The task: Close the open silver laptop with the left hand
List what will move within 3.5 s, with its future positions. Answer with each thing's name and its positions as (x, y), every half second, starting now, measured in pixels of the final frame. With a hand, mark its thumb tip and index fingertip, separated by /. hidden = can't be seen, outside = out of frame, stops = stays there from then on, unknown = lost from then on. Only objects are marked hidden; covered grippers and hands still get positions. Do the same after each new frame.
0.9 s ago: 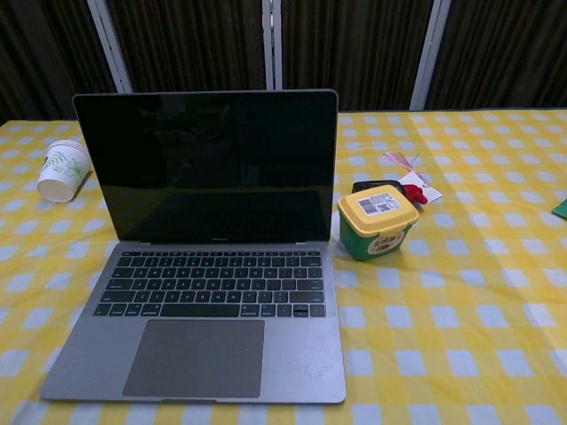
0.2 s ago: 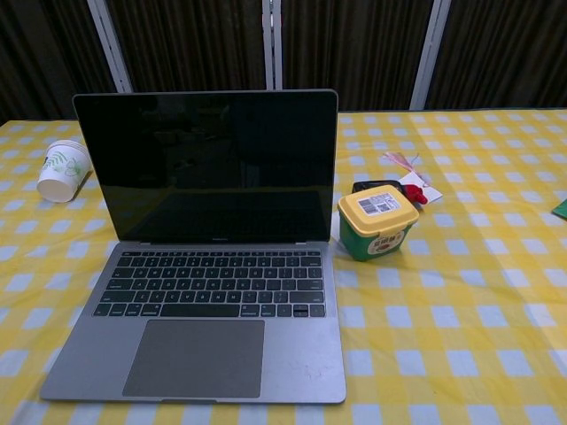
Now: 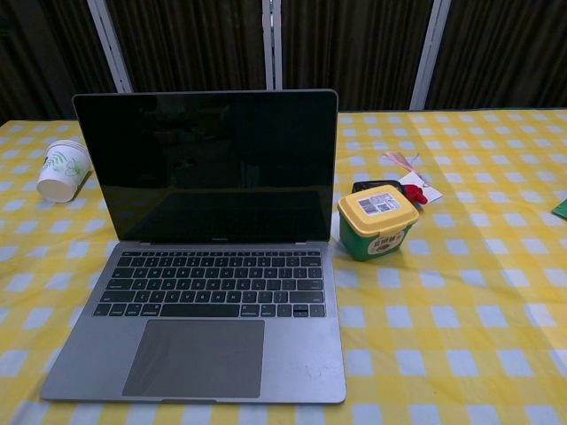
silver laptop: (205, 247) (205, 247) (205, 247) (202, 256) (199, 281) (196, 321) (198, 326) (201, 327)
left robot hand: outside (118, 45)/(183, 42) (131, 64)/(182, 90) (96, 75)/(162, 107) (72, 115)/(152, 153) (89, 217)/(166, 256) (133, 293)/(187, 337) (143, 325)/(190, 367)

